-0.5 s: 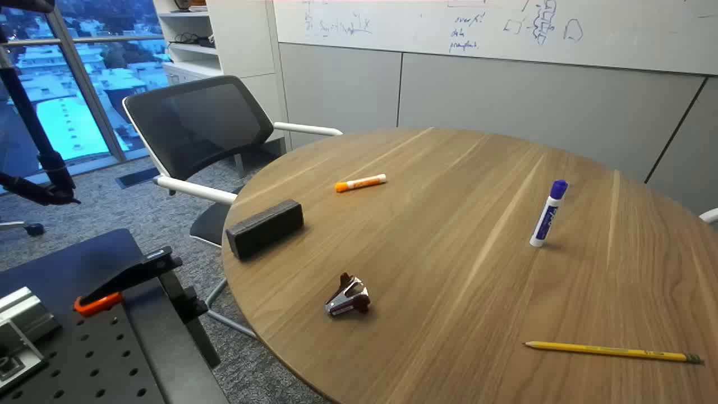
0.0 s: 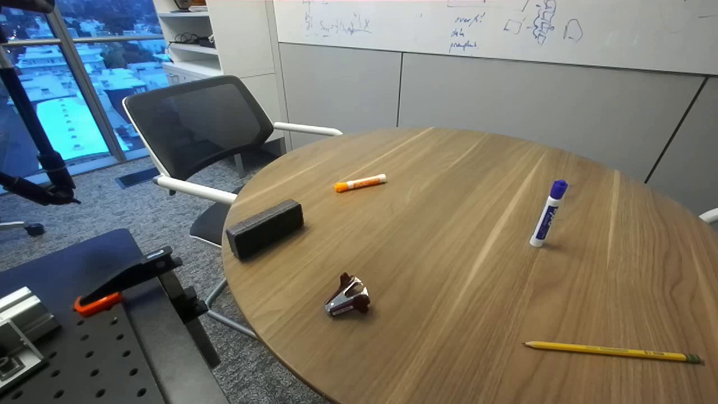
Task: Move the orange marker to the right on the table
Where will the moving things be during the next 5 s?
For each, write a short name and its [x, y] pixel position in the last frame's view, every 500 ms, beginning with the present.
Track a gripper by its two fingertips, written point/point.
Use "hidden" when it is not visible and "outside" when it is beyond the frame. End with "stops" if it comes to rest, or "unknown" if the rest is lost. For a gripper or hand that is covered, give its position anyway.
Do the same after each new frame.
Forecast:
orange marker: [360, 183] [360, 183] [360, 183] [360, 183] [360, 183] [360, 183] [360, 183] [360, 183] [366, 184] [394, 171] [434, 222]
gripper: outside outside outside [284, 58]/[253, 56] [347, 114]/[324, 105] [359, 161]/[343, 150] [366, 177]/[352, 165] [366, 194]/[357, 185] [362, 189]/[360, 186] [391, 174]/[388, 172] [467, 247]/[463, 243]

